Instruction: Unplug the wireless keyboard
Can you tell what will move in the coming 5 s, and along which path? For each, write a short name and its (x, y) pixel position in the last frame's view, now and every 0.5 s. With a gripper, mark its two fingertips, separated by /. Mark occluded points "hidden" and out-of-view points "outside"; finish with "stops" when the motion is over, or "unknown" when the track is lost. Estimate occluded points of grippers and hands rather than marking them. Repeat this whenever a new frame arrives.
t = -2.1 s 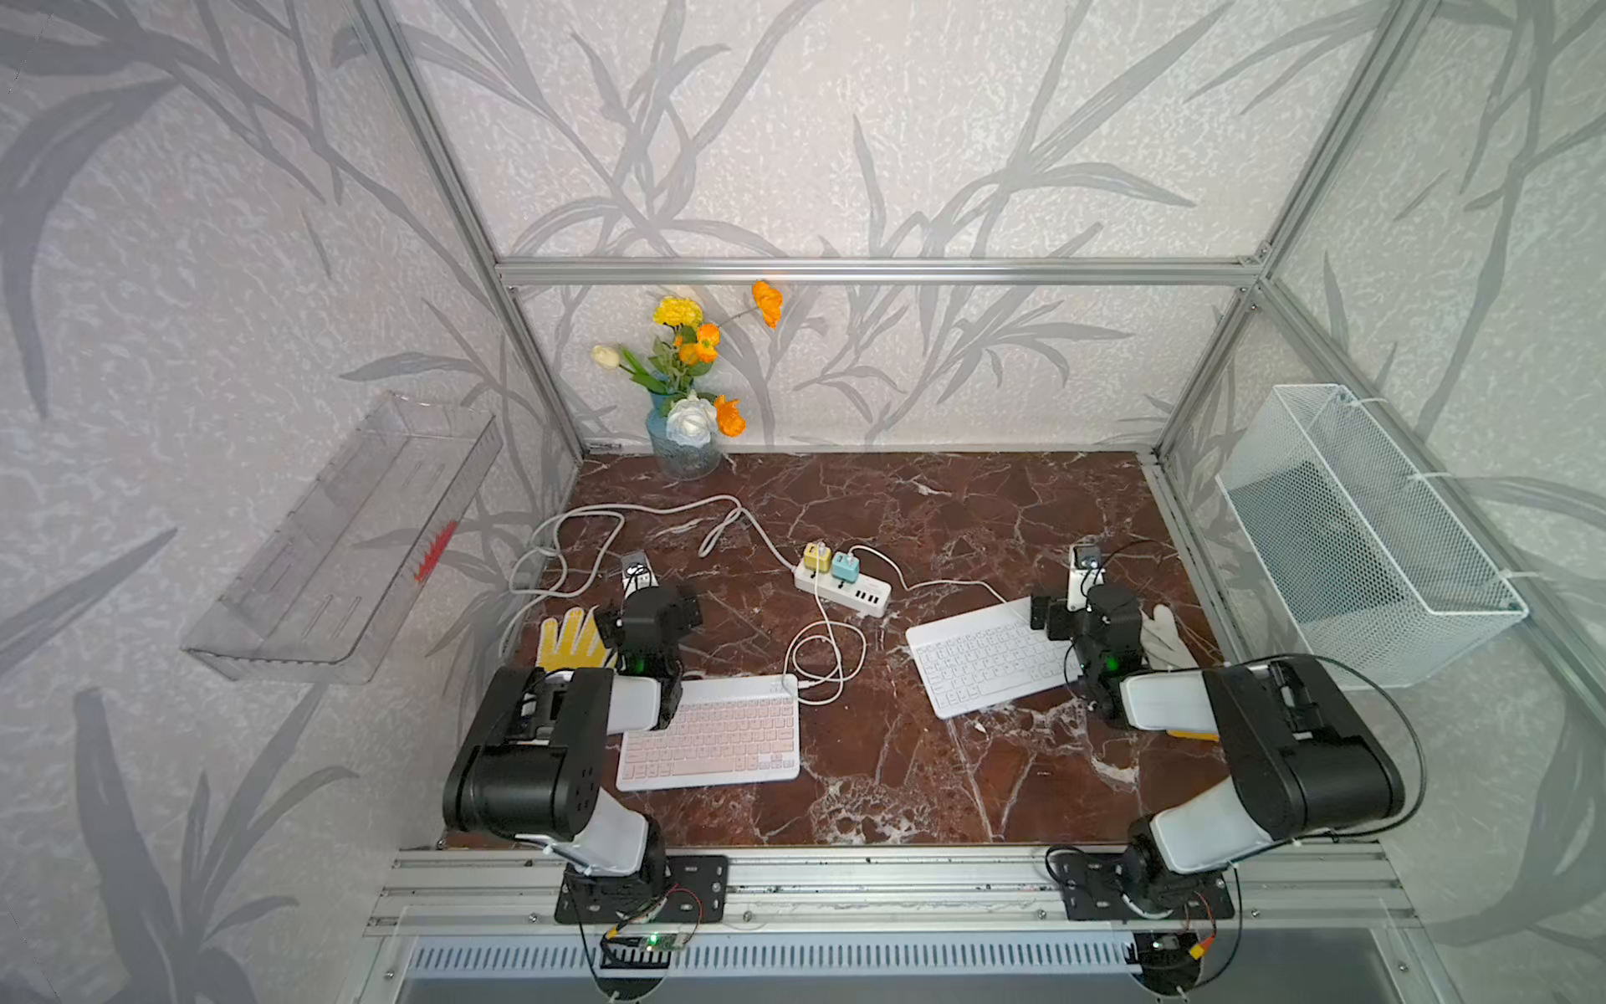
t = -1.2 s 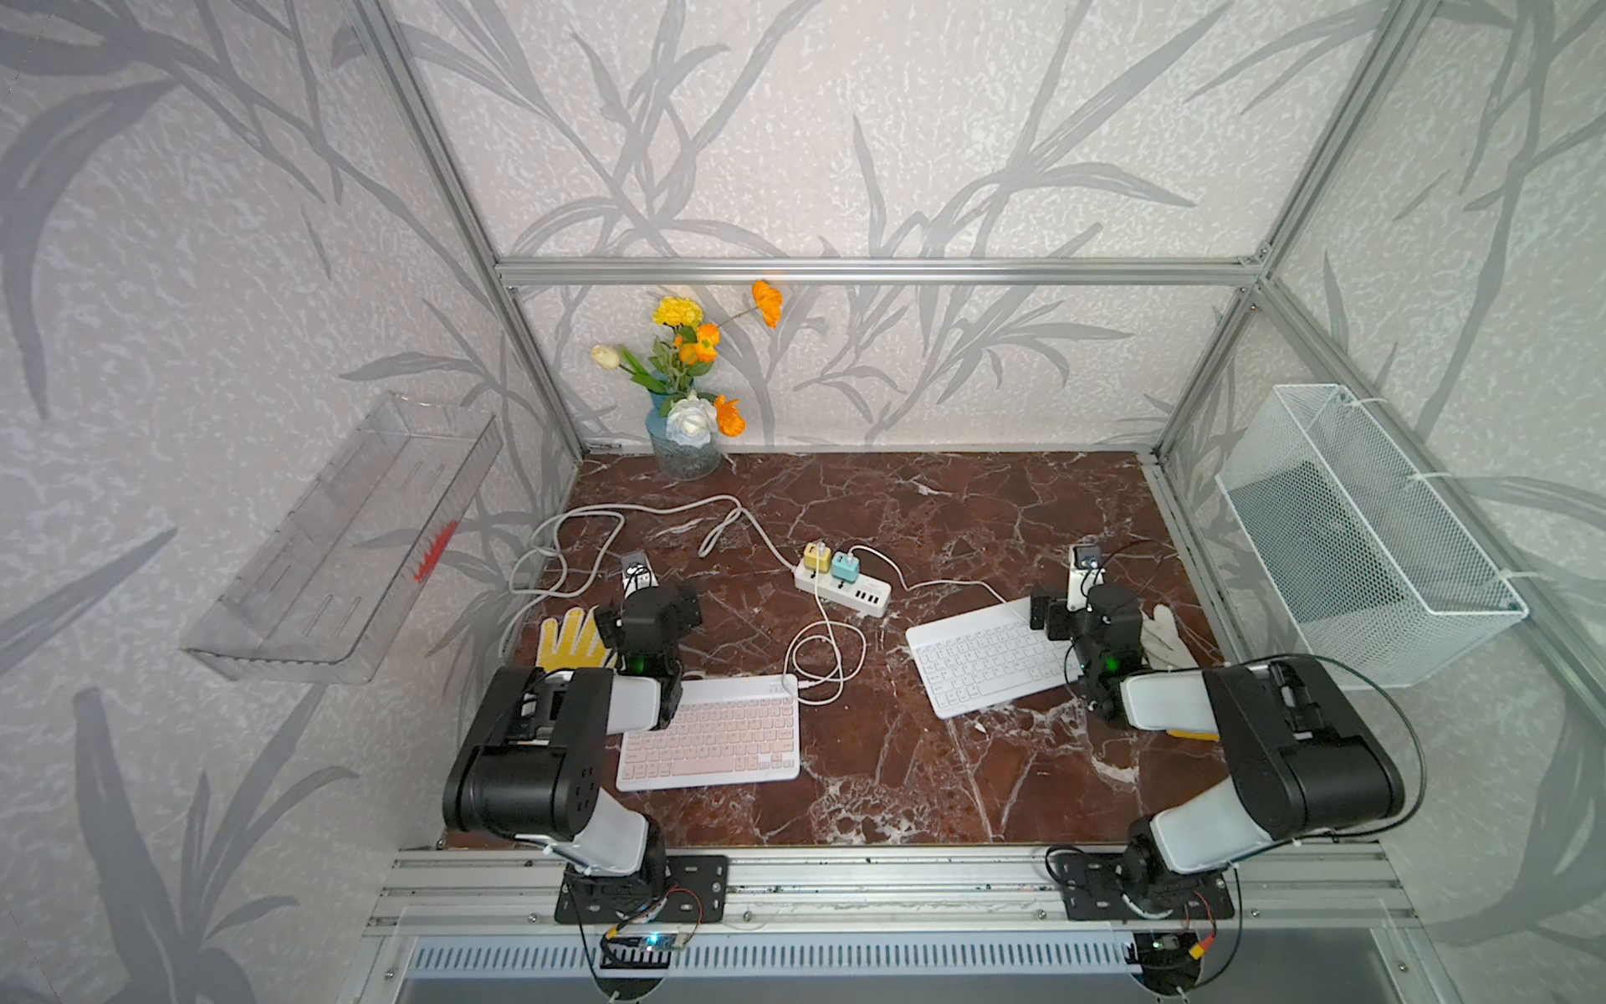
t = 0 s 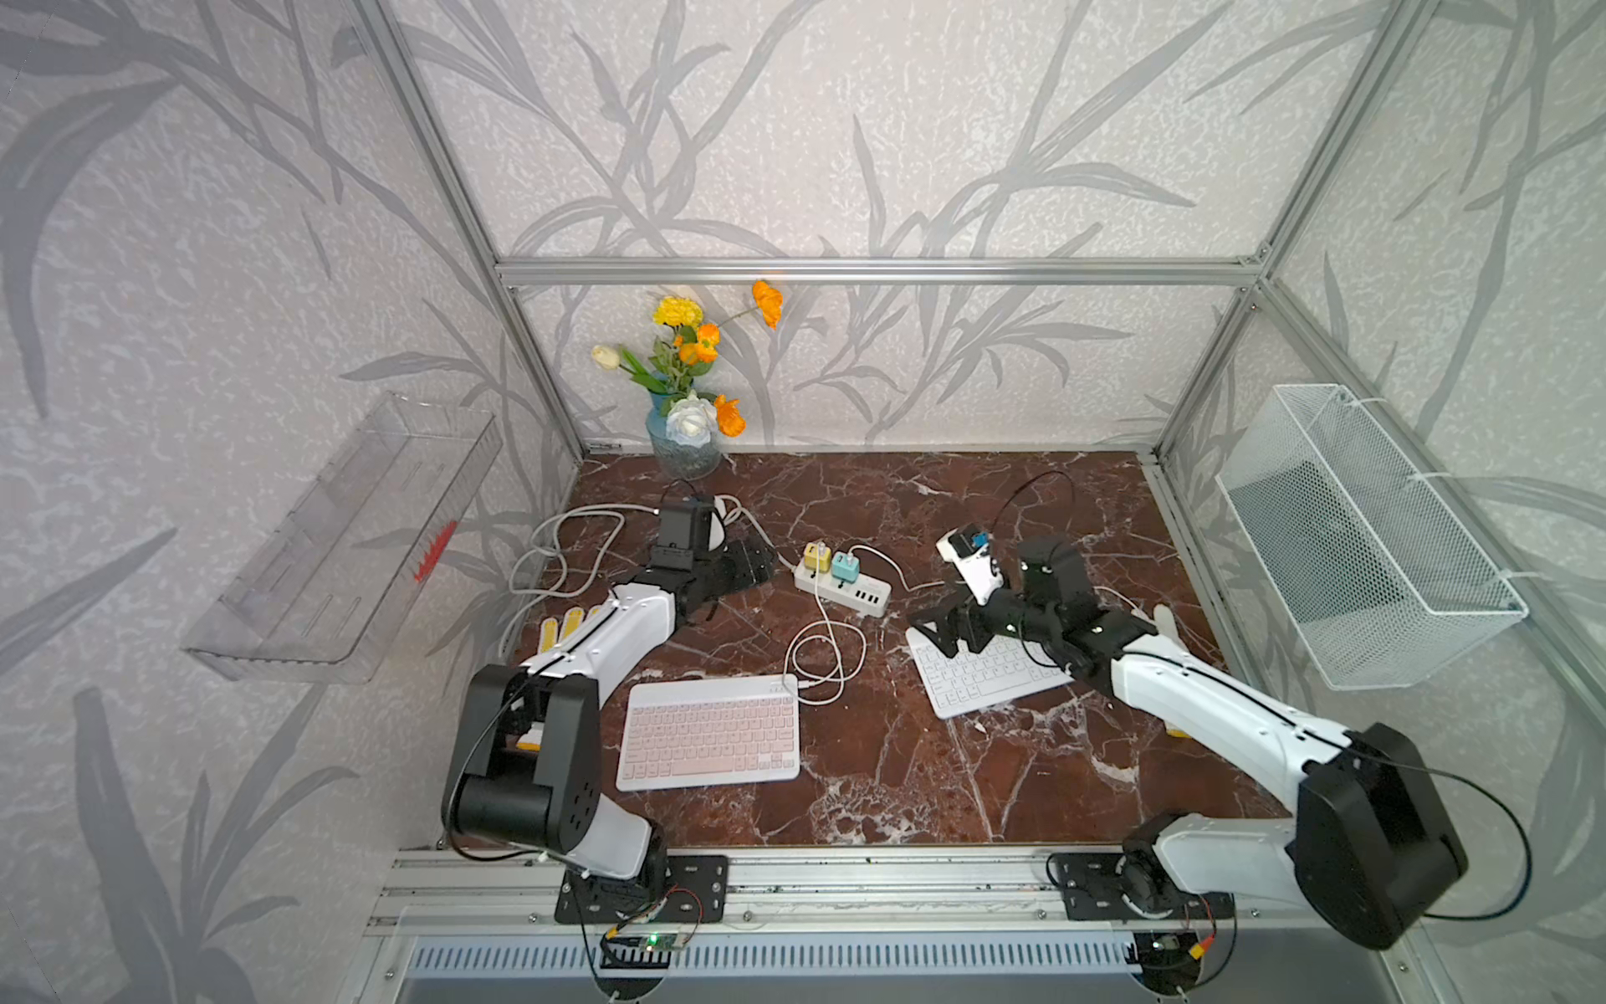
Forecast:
teal charger: (846, 567) (846, 567) (846, 567) (846, 567) (846, 567) (846, 568) (846, 570) (850, 549) (861, 559) (884, 581) (902, 573)
robot's left gripper: (731, 571)/(773, 555) (766, 574)/(801, 556) (778, 570)/(811, 551) (782, 566)/(811, 549) (785, 566)/(812, 549) (785, 566)/(812, 549) (786, 566)/(813, 550) (786, 567)/(812, 551) (782, 570)/(811, 552) (761, 552)/(807, 528) (833, 543)/(865, 543)
robot's right gripper: (910, 616)/(946, 582) (853, 608)/(881, 581) (842, 591)/(868, 564) (845, 588)/(866, 564) (842, 574)/(853, 560) (844, 577)/(852, 565) (843, 582)/(852, 569) (845, 566)/(854, 555) (853, 577)/(863, 567) (881, 592)/(890, 581) (902, 586)/(905, 574)

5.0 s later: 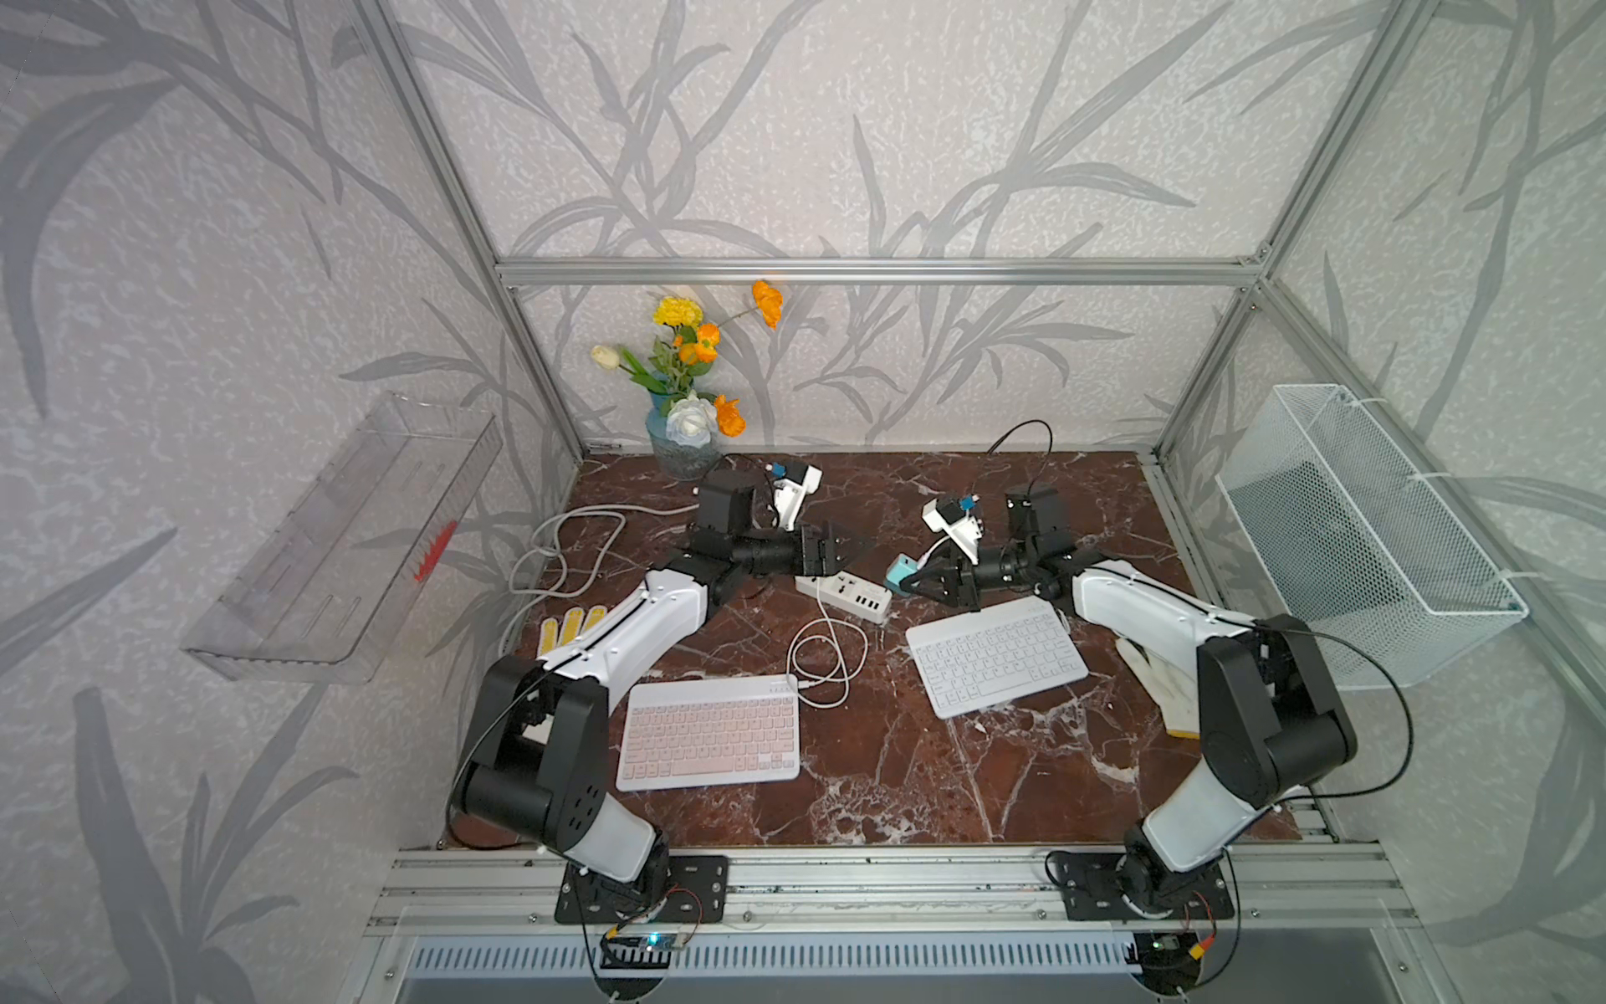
teal charger: (903, 572) (905, 583) (903, 620) (891, 679) (889, 691) (891, 693) (891, 696) (892, 698) (896, 695) (887, 681) (893, 675)
robot's left gripper: (838, 543)/(869, 544) (871, 564)/(902, 567) (858, 604)/(895, 604) (842, 629)/(883, 627) (831, 639)/(874, 636) (833, 673)/(883, 680) (816, 687)/(866, 693) (810, 695)/(859, 703) (812, 696)/(866, 710) (838, 677)/(887, 696) (882, 674)/(908, 682)
robot's right gripper: (902, 586)/(904, 574) (906, 586)/(910, 576) (893, 660)/(899, 652) (890, 707)/(900, 699) (900, 698)/(926, 686) (904, 667)/(937, 666) (879, 661)/(911, 664) (894, 675)/(905, 676) (896, 673)/(902, 673) (881, 655)/(886, 654) (884, 647)/(888, 647)

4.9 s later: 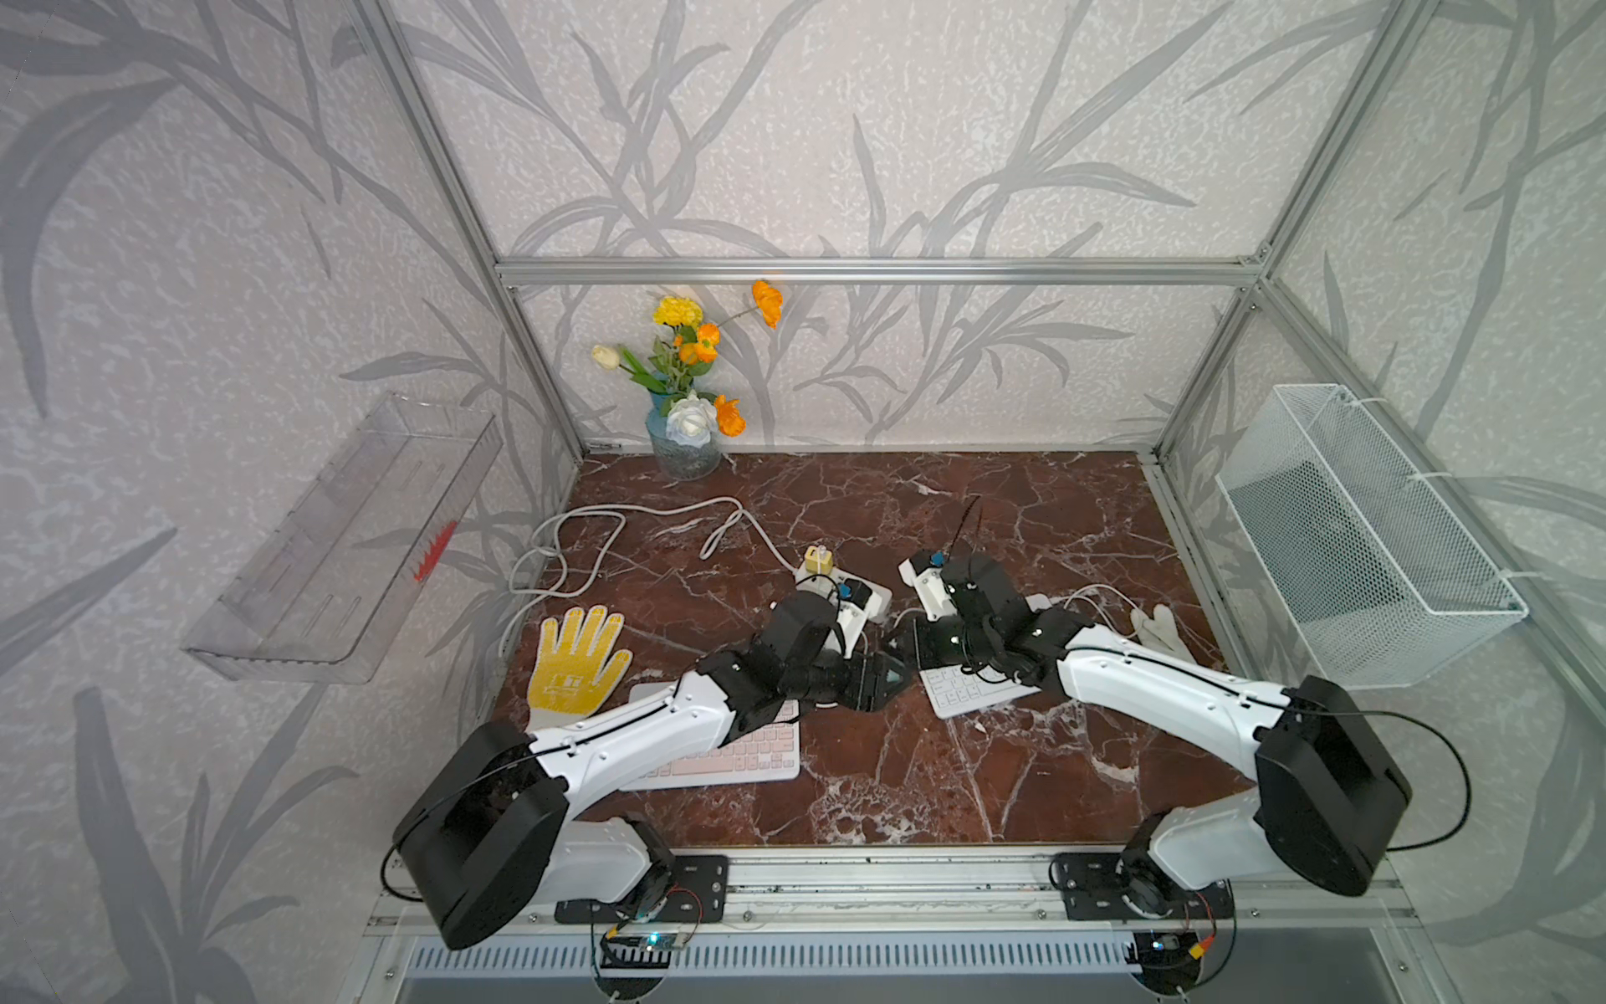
teal charger: (893, 675) (891, 673) (903, 671) (906, 666) (908, 660) (905, 665) (908, 651) (908, 668) (906, 715) (888, 743) (888, 703)
white charging cable: (1024, 607) (1024, 607) (1028, 607) (1029, 607) (1031, 605) (1031, 607) (1031, 605) (1031, 607) (1051, 587) stops
robot's left gripper: (877, 668)/(908, 678) (886, 678)/(898, 681) (900, 676)/(913, 682) (901, 674)/(914, 680) (904, 665)/(916, 671) (902, 672)/(914, 677) (904, 661)/(916, 667) (906, 673)/(918, 677) (901, 717)/(913, 721) (879, 744)/(892, 749) (883, 702)/(897, 704)
robot's right gripper: (882, 644)/(887, 644) (885, 647)/(889, 648) (904, 642)/(909, 643) (907, 642)/(911, 643) (910, 627)/(915, 627) (908, 639)/(912, 640) (911, 621)/(915, 622) (916, 638)/(920, 638) (951, 569)/(955, 570) (958, 551)/(963, 553) (966, 600)/(970, 601)

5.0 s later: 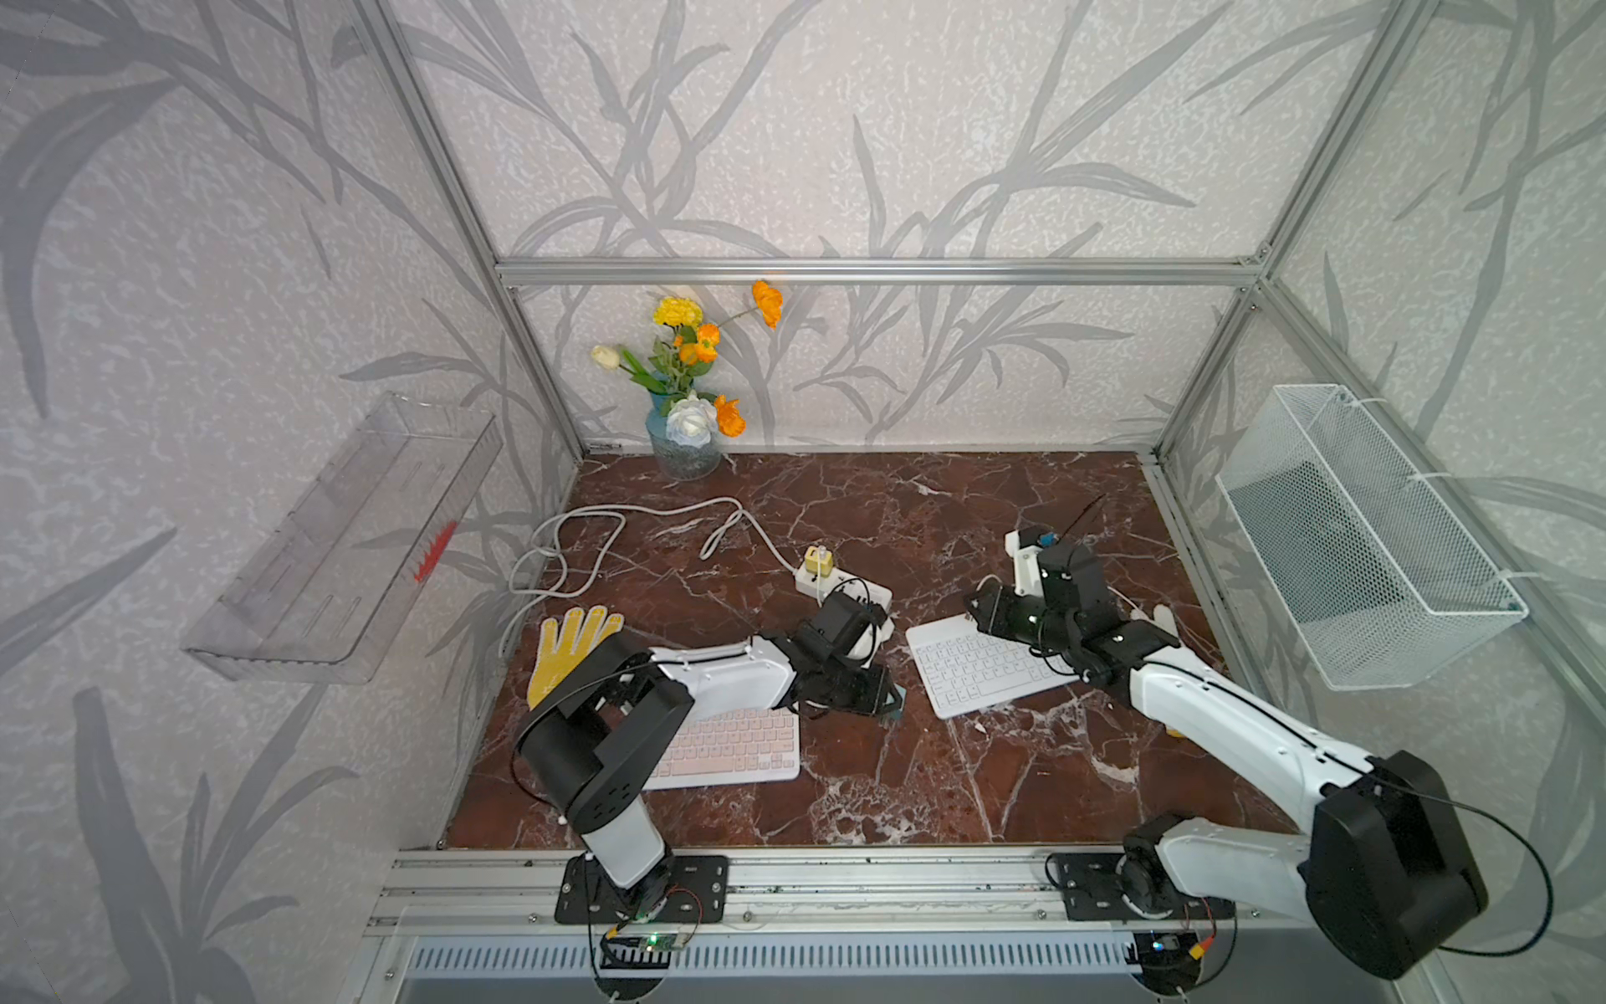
robot's left gripper: (883, 702)/(897, 704) (859, 712)/(897, 719) (888, 644)/(928, 655) (915, 655)/(953, 668) (963, 612)/(1000, 624) (982, 597)/(1020, 607) (994, 605)/(1029, 614) (991, 617)/(1026, 625) (985, 622)/(1019, 629) (972, 635)/(1006, 640) (964, 633)/(1000, 639)
robot's right gripper: (966, 600)/(970, 601) (982, 622)/(987, 623) (1036, 594)/(1042, 595) (1013, 506)/(1019, 508) (995, 535)/(1004, 536) (993, 548)/(1020, 553) (1032, 576)/(1065, 590) (1058, 625)/(1091, 646) (1053, 603)/(1081, 628) (1049, 578)/(1071, 596) (1058, 594)/(1086, 607)

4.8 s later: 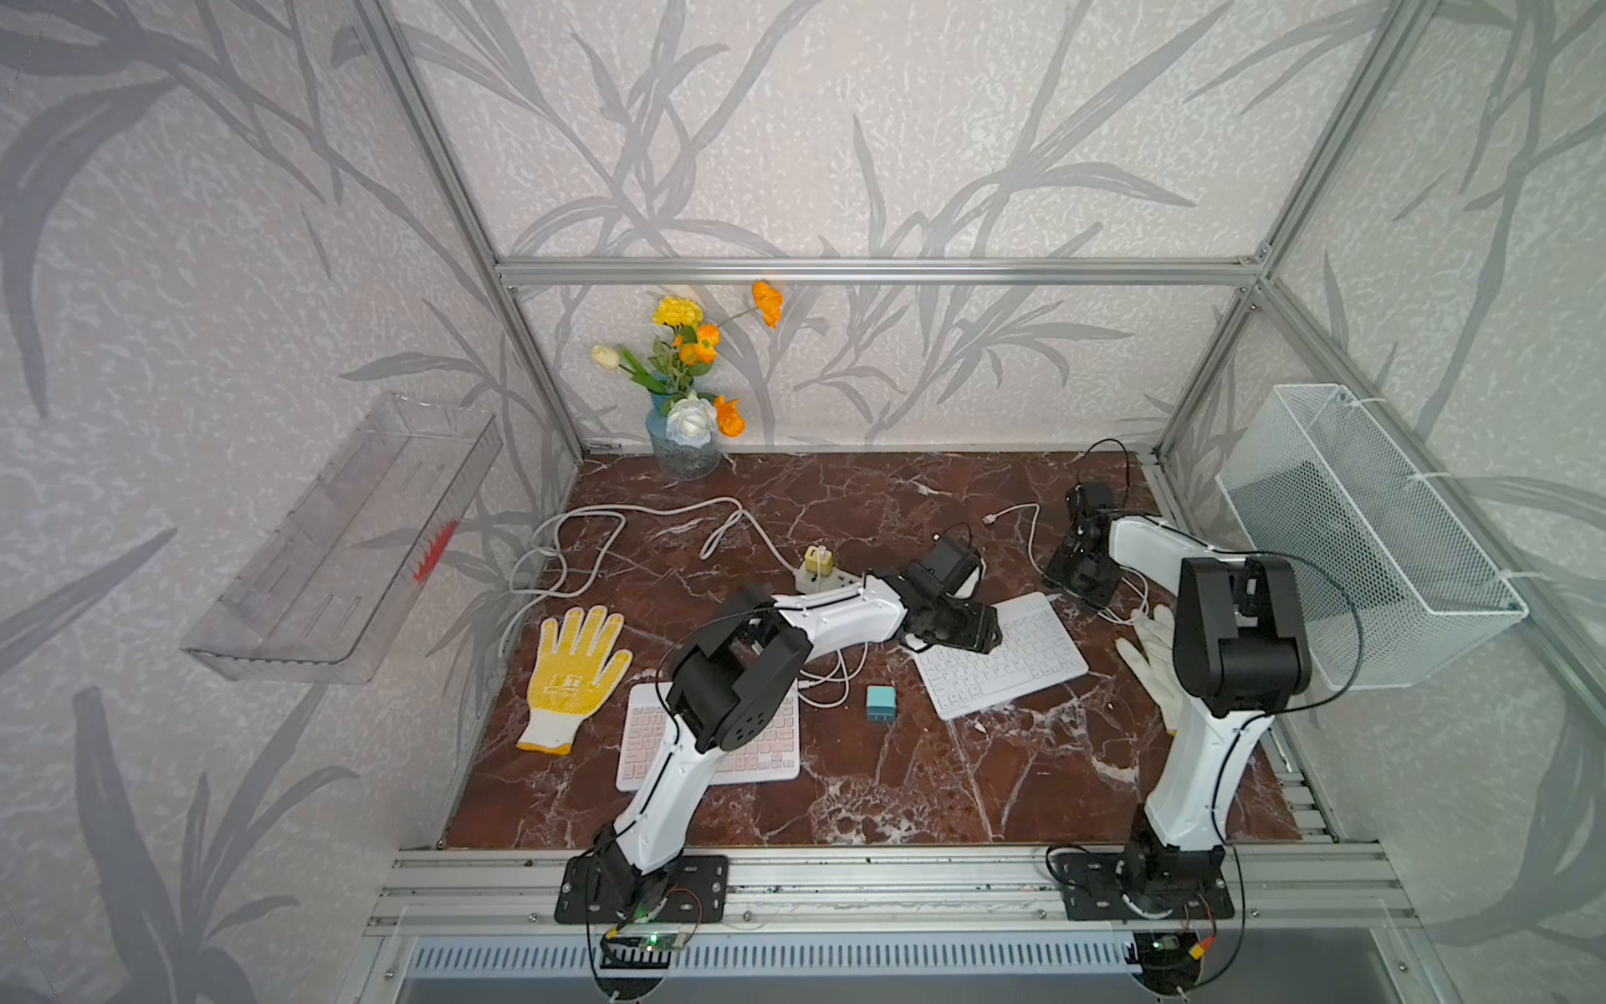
white wireless keyboard: (996, 655) (992, 660) (988, 666) (984, 669) (980, 671) stops
robot's left gripper: (964, 634)/(1000, 640) (963, 629)/(999, 637) (950, 609)/(986, 617) (948, 583)/(986, 596) (955, 572)/(987, 584) (949, 592)/(980, 603) (950, 591)/(982, 602) (947, 593)/(978, 602) (955, 572)/(986, 584) stops
robot's right gripper: (1054, 589)/(1082, 605) (1055, 582)/(1077, 594) (1058, 583)/(1060, 584) (1047, 566)/(1049, 568) (1031, 565)/(1052, 579) (1024, 580)/(1047, 596) (1043, 589)/(1057, 599) (1052, 595)/(1054, 596) (1053, 576)/(1055, 577) (1039, 569)/(1065, 589) (1030, 585)/(1056, 593)

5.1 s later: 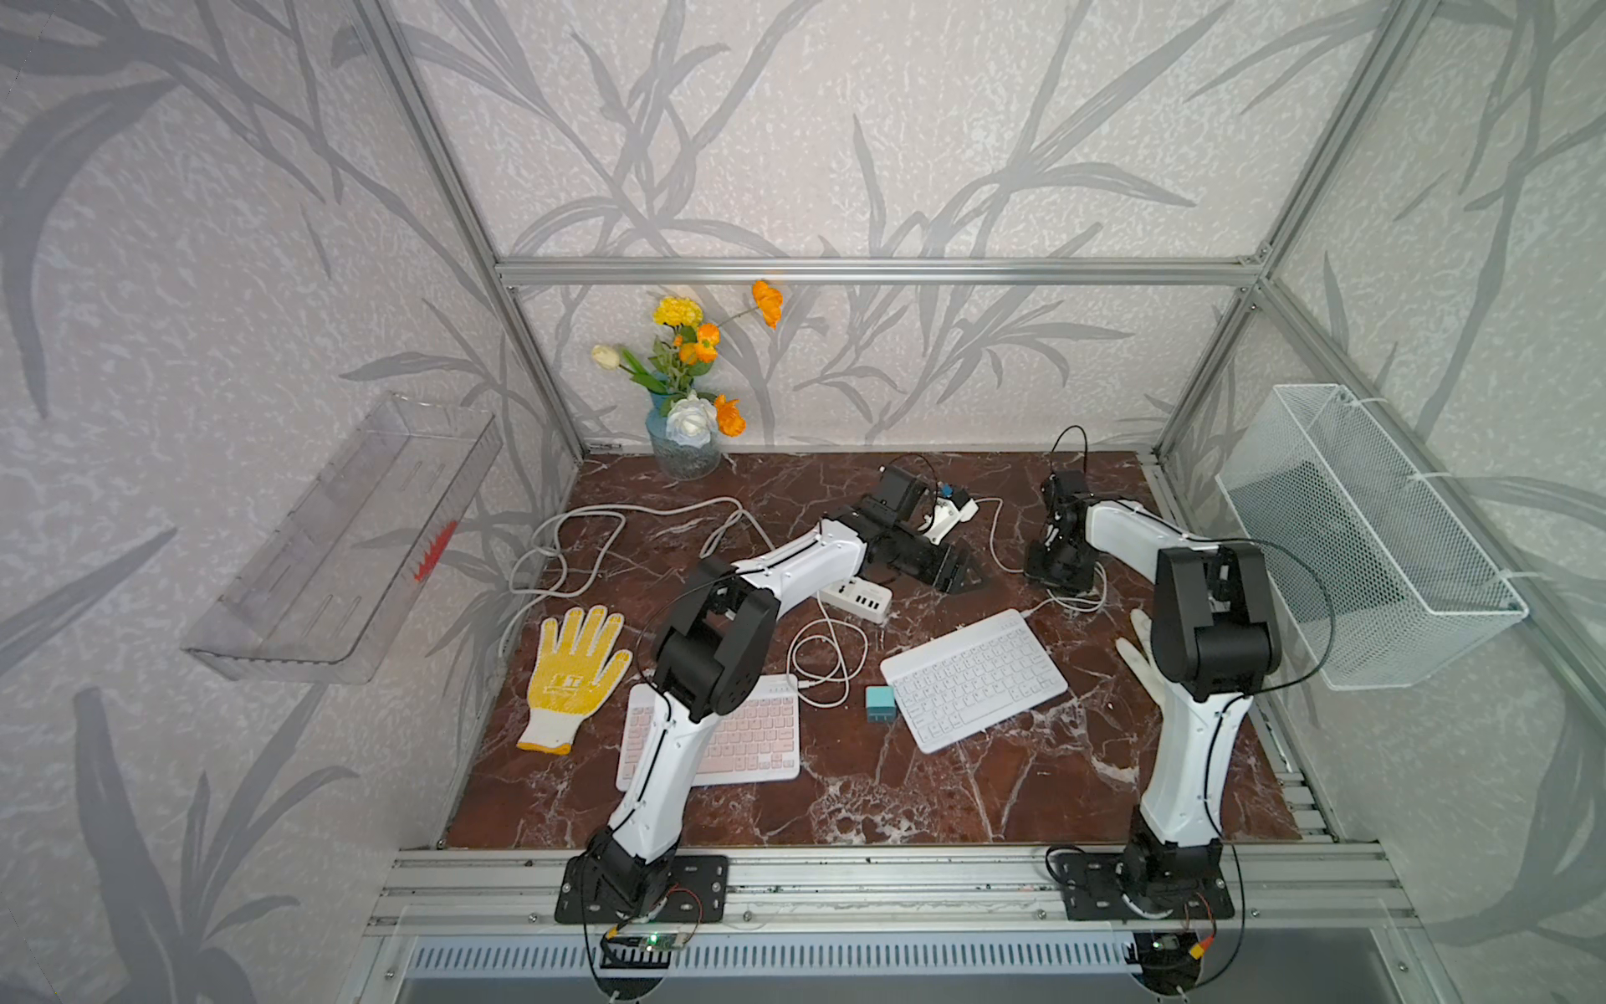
white charging cable: (1044, 570) (1046, 553) (1042, 536) (1039, 530) (1031, 517) (1029, 515) (1035, 515) (1036, 519) (1039, 517) (1054, 512) (1046, 540)
robot's left gripper: (959, 572)/(988, 584) (957, 575)/(986, 587) (962, 569)/(992, 583) (996, 556)/(1018, 589) (999, 533)/(1016, 561) (1002, 555)/(1013, 570) (1004, 557)/(1004, 557) (1003, 546)/(1015, 560) (1038, 533)/(1045, 547) (1037, 538)/(1037, 538) (1034, 520)/(1034, 520)
robot's right gripper: (1035, 587)/(1054, 592) (1043, 562)/(1045, 563) (1062, 487)/(1065, 488) (1048, 478)/(1050, 479) (1041, 460)/(1043, 462) (1042, 447)/(1044, 448) (1055, 440)/(1056, 441) (1059, 449)/(1061, 450) (1061, 440)/(1062, 442) (1089, 462)/(1105, 483) (1092, 546)/(1120, 564)

